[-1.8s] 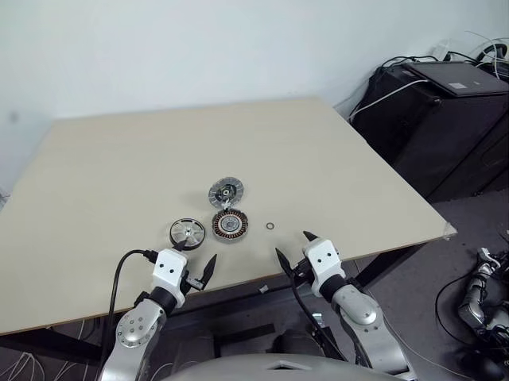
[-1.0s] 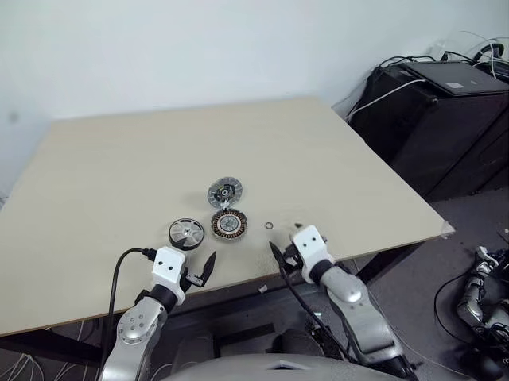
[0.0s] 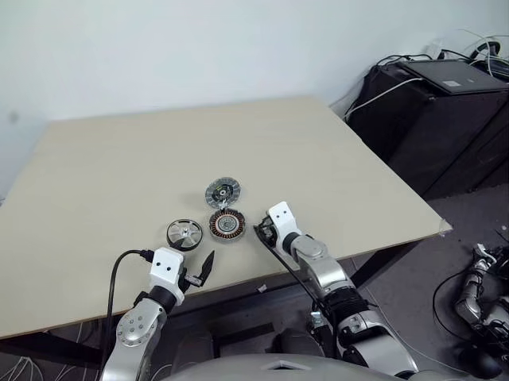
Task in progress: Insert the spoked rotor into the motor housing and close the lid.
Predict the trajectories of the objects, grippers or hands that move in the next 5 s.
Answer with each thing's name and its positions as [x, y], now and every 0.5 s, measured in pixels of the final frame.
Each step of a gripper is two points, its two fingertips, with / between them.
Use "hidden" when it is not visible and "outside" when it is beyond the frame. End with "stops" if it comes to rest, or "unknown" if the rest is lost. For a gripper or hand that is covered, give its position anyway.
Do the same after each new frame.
right gripper: [254, 225]/[268, 218] [243, 226]/[254, 220] [233, 226]/[239, 222] [224, 226]/[227, 223] [224, 226]/[227, 222] [223, 224]/[226, 220] [222, 221]/[225, 216] [220, 218]/[223, 213] [222, 223]/[225, 219] [225, 225]/[228, 222] [227, 221]/[229, 218]

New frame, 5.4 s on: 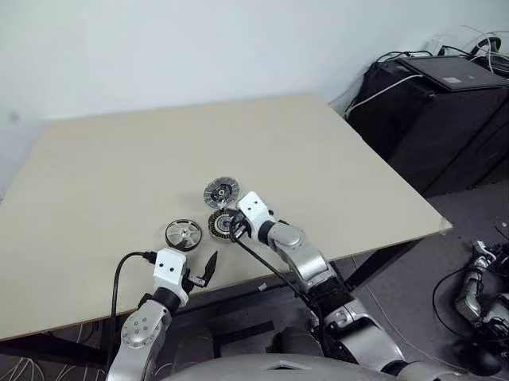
silver spoked rotor: [186, 233] [186, 233] [187, 233] [178, 225] [192, 210] [234, 209] [229, 218] [230, 219] [229, 220] stops
left gripper: [187, 240]/[217, 251] [170, 240]/[198, 239] [169, 238]/[187, 231] [174, 228]/[178, 224] [185, 214]/[188, 211] [224, 213]/[227, 210] [220, 219]/[223, 216] [221, 220]/[224, 216] [212, 220]/[218, 217] [188, 221]/[201, 217] [194, 228]/[204, 230]
right gripper: [228, 217]/[231, 214] [241, 219]/[244, 216] [257, 224]/[260, 222] [261, 222]/[264, 220] [264, 222]/[267, 220] [272, 224]/[275, 222] [276, 225]/[279, 223] [276, 224]/[279, 222] [275, 223]/[278, 220] [272, 220]/[275, 217] [247, 217]/[249, 215]

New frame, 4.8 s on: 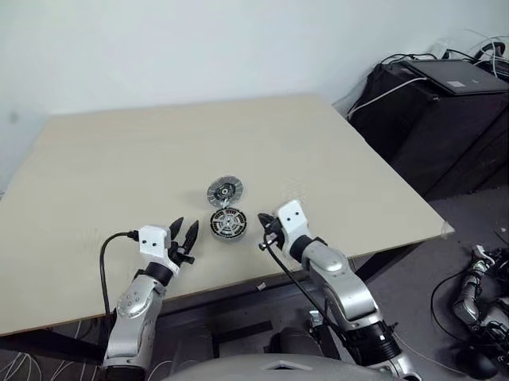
silver spoked rotor: [227, 222] [227, 222] [227, 222] [227, 222] [228, 222] [232, 220] [248, 215] stops
motor housing with copper coils: [228, 225] [228, 225] [228, 225] [228, 225] [229, 225] [232, 223] [248, 217] stops
round grey motor lid: [224, 192] [224, 192] [224, 192] [224, 192] [227, 193] [241, 195] [275, 202] [261, 214] [255, 216] [256, 215] [258, 213]
left gripper: [183, 217]/[198, 220] [207, 242]/[210, 242] [211, 248]/[214, 249] [213, 242]/[216, 243] [214, 243]/[217, 244] stops
right gripper: [258, 215]/[260, 213] [233, 221]/[237, 217] [226, 226]/[230, 220] [233, 237]/[236, 218] [235, 239]/[239, 216] [236, 238]/[241, 213] [249, 233]/[263, 211] [234, 236]/[251, 218] [229, 245]/[236, 238] [231, 249]/[238, 240] [230, 243]/[240, 236]

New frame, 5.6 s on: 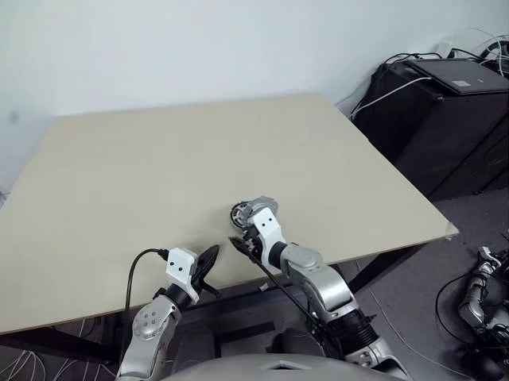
silver spoked rotor: [247, 214] [251, 217] [251, 217] [253, 217] [250, 214] [247, 213] [240, 219] [230, 228] stops
motor housing with copper coils: [247, 217] [251, 219] [251, 219] [253, 219] [250, 217] [247, 216] [240, 222] [230, 230] stops
round grey motor lid: [260, 210] [269, 210] [269, 210] [273, 210] [268, 205] [266, 202] [260, 208] [245, 209] stops
left gripper: [217, 244]/[220, 245] [218, 244]/[220, 245] [219, 247]/[221, 248] [221, 246]/[224, 248] [222, 247]/[224, 249] stops
right gripper: [228, 237]/[243, 231] [247, 245]/[259, 233] [213, 232]/[231, 218] [229, 235]/[247, 213] [232, 232]/[248, 209] [235, 230]/[248, 207] [229, 235]/[243, 213] [218, 240]/[231, 218] [232, 200]/[240, 188] [263, 150]/[266, 147] [277, 193]/[280, 191]

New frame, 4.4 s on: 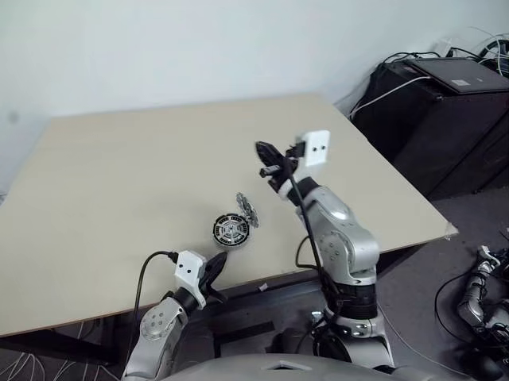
round grey motor lid: [246, 210] [246, 210] [243, 211] [236, 215] [230, 222] [229, 226] [229, 226] [228, 226] [228, 228] stops
left gripper: [225, 252]/[227, 253] [224, 251]/[227, 253] [221, 251]/[223, 252] [218, 253]/[220, 255] [217, 253]/[219, 254] [217, 252]/[219, 253] [216, 252]/[219, 253] [214, 255]/[216, 257] stops
right gripper: [255, 144]/[258, 141] [279, 188]/[282, 185] [259, 210]/[262, 208] [231, 213]/[234, 211] [224, 227]/[227, 224] [225, 234]/[229, 232] [220, 236]/[231, 211] [218, 239]/[231, 212] [223, 238]/[233, 214] stops

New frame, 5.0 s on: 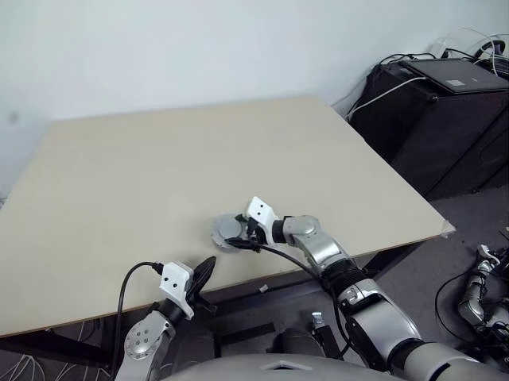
left gripper: [214, 256]/[216, 257] [214, 256]/[216, 258] [214, 256]/[216, 258] [214, 256]/[217, 258] [215, 256]/[218, 258] [214, 256]/[218, 258] [216, 256]/[220, 257] [208, 233]/[211, 234] [212, 218]/[215, 221] [217, 221]/[220, 223] [219, 222]/[222, 225]
right gripper: [225, 240]/[235, 217] [224, 240]/[233, 216] [225, 241]/[234, 216] [227, 241]/[235, 216] [229, 241]/[237, 217] [229, 241]/[237, 217] [227, 239]/[237, 216] [227, 239]/[236, 216] [227, 239]/[235, 216] [230, 239]/[240, 215] [235, 239]/[246, 215]

